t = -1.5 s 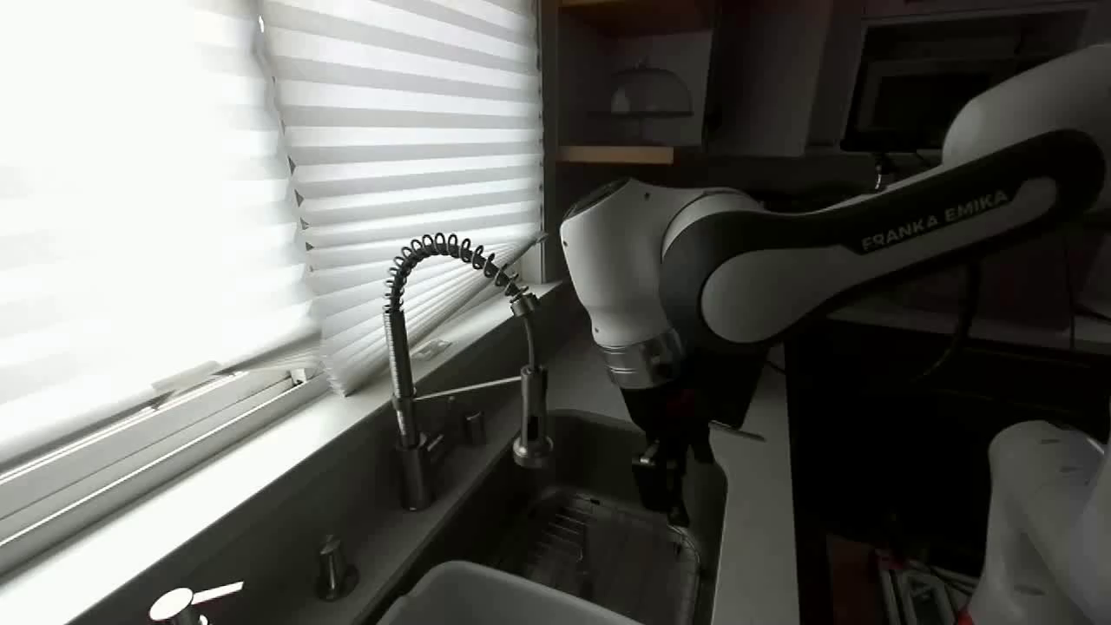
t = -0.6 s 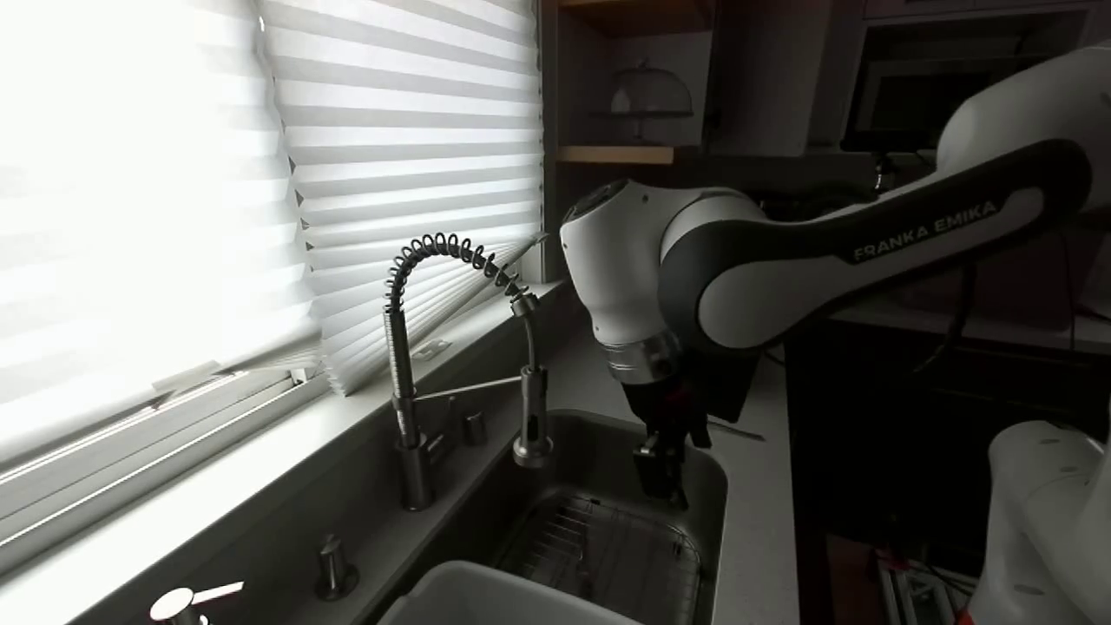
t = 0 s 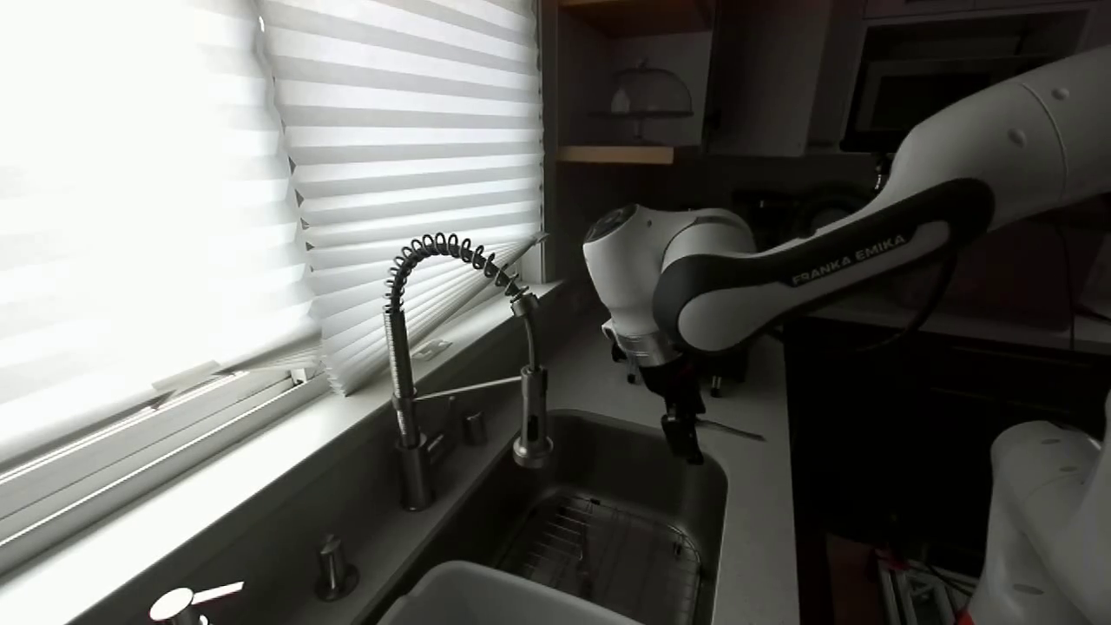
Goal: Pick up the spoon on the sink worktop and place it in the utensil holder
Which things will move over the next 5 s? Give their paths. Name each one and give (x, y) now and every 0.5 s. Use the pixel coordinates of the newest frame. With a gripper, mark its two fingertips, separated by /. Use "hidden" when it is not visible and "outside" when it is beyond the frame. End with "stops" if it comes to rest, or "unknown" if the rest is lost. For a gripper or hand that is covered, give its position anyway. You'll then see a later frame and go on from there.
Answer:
gripper: (698, 412)/(696, 459) (711, 411)/(720, 442) (716, 410)/(725, 438) (714, 405)/(722, 433) (714, 394)/(721, 419) (718, 405)/(721, 430) (711, 410)/(710, 435) (708, 423)/(706, 437) stops

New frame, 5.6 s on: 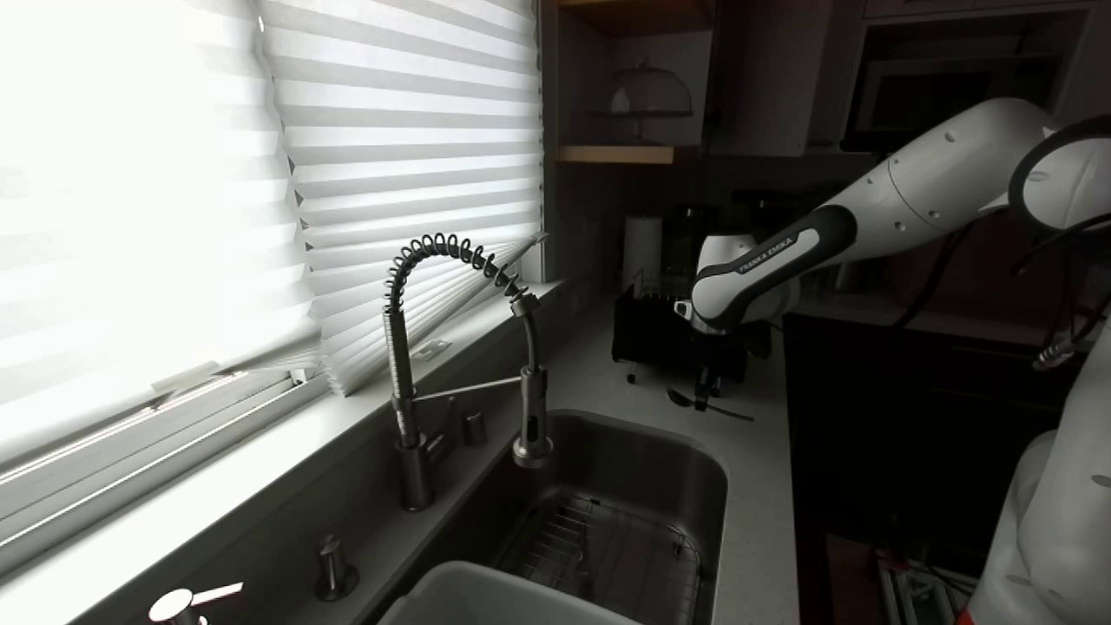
metal spoon: (706, 406) (705, 381) (704, 368) (699, 355) (689, 327) (682, 301) (680, 285) (677, 279) (674, 277) (668, 275) (663, 277)
gripper: (701, 409)/(700, 411) (700, 385)/(700, 387) (699, 380)/(699, 382) (693, 362)/(693, 363) (685, 332)/(684, 333) (677, 304)/(675, 304) (676, 288)/(674, 288) (675, 279)/(673, 278) (671, 280)/(669, 279) (667, 276)/(665, 275) (660, 278)/(657, 278)

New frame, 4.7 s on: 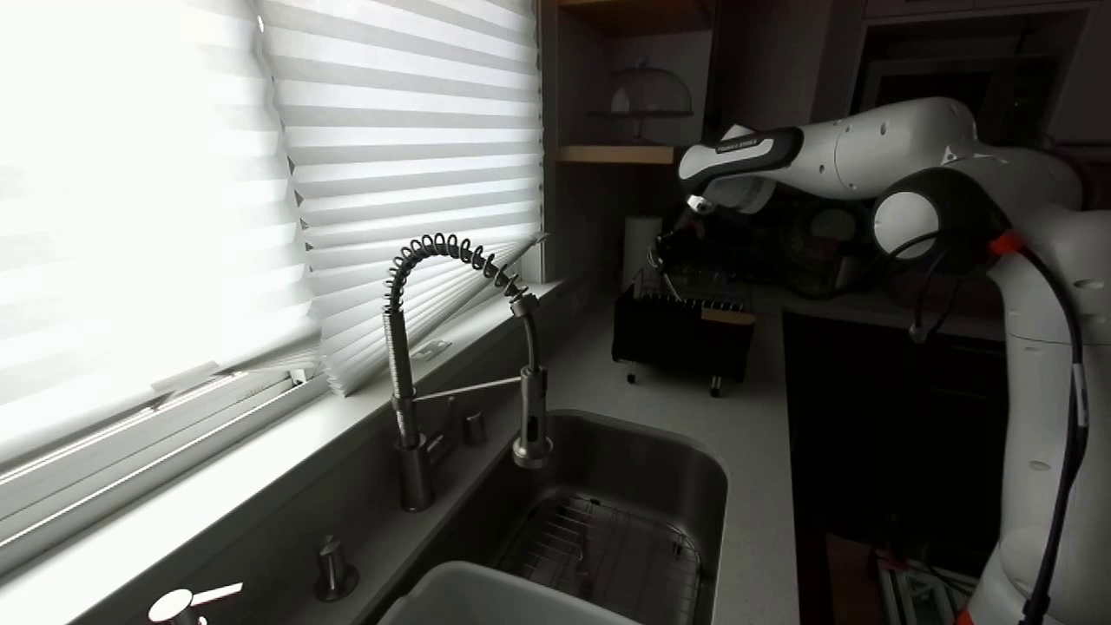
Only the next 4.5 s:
metal spoon: (663, 274) (662, 279) (662, 283) (661, 288) (661, 293) (660, 298) stops
gripper: (663, 275)/(660, 275) (659, 282)/(657, 281) (658, 284)/(656, 284) (660, 288)/(658, 287) (663, 292)/(661, 292) (665, 298)/(662, 298) (671, 298)/(656, 298) (684, 277)/(652, 276) (695, 262)/(663, 259) (711, 248)/(680, 248)

